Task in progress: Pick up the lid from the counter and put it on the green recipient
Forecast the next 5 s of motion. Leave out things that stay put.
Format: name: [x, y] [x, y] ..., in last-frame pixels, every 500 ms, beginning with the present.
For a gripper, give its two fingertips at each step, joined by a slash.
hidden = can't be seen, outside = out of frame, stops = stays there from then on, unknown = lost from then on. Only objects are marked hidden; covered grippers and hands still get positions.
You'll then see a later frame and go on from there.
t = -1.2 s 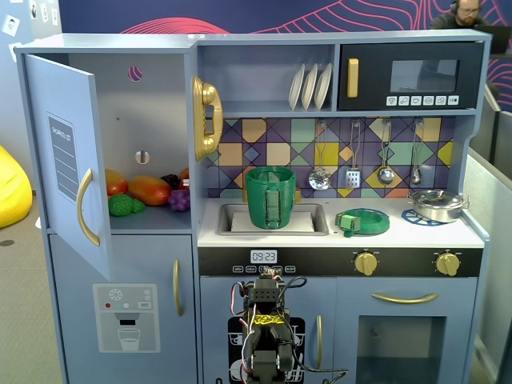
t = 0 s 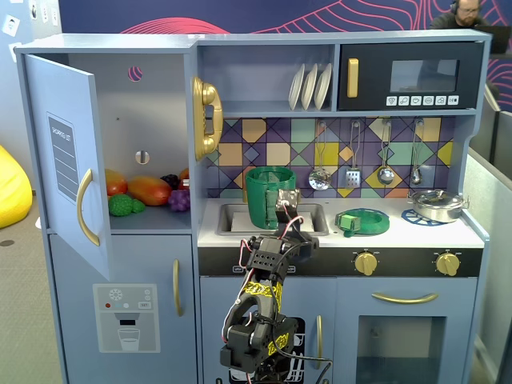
green plastic lid: [363, 222] [363, 222] [363, 222] [363, 222] [363, 222] [363, 222] [363, 222] [361, 221] [358, 212] [345, 192] [315, 171]
black robot gripper: [292, 234]/[309, 238] [308, 223]/[331, 226] [324, 222]/[347, 221] [333, 222]/[353, 225] [338, 220]/[358, 222] [341, 219]/[362, 221] [341, 221]/[362, 222] [341, 222]/[358, 223] [341, 214]/[354, 215] [330, 193]/[343, 195] [303, 172]/[317, 173]

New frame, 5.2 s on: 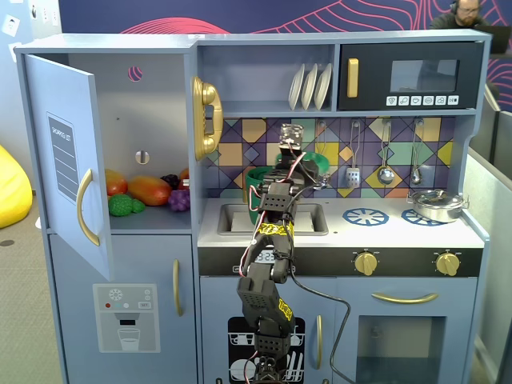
green plastic lid: [303, 163] [289, 163] [275, 163] [268, 164] [269, 167] [269, 172] stops
black robot gripper: [292, 163]/[306, 165] [281, 164]/[295, 164] [269, 164]/[284, 164] [264, 165]/[279, 165] [263, 168]/[278, 168] [264, 173]/[279, 173] [266, 175]/[288, 176] [267, 191]/[289, 192] [268, 235]/[283, 237] [268, 255]/[278, 256] [268, 275]/[274, 275]

